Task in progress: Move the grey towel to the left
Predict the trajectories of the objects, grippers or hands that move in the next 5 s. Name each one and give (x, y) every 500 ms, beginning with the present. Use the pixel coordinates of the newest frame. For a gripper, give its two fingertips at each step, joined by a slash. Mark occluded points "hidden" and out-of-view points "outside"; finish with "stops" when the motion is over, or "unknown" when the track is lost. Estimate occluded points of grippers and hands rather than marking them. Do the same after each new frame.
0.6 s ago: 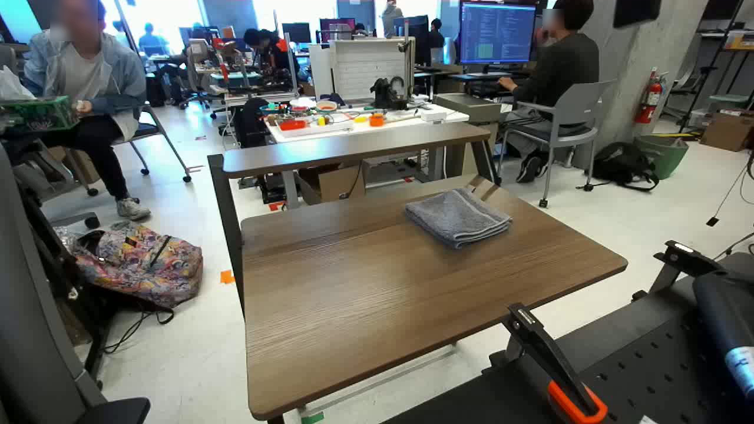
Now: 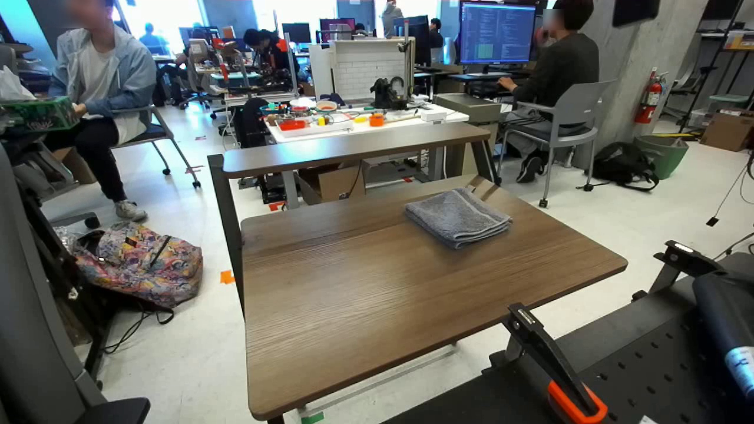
black two-finger gripper: outside outside outside outside outside outside outside (442, 125)/(510, 134) (462, 144)/(518, 152) (457, 174)/(504, 182) (446, 207)/(490, 211)

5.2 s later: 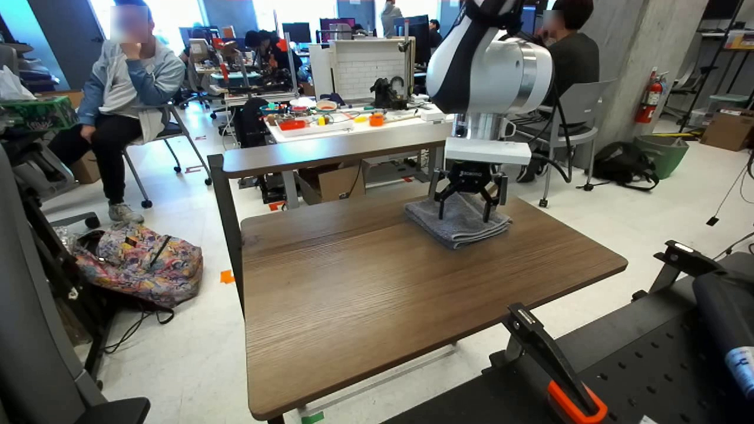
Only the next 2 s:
grey folded towel: (458, 217) (436, 235) (405, 253) (362, 268) (336, 278)
black two-finger gripper: (441, 219)/(485, 221) (421, 239)/(463, 236) (391, 258)/(434, 249) (345, 275)/(395, 258) (317, 285)/(372, 264)

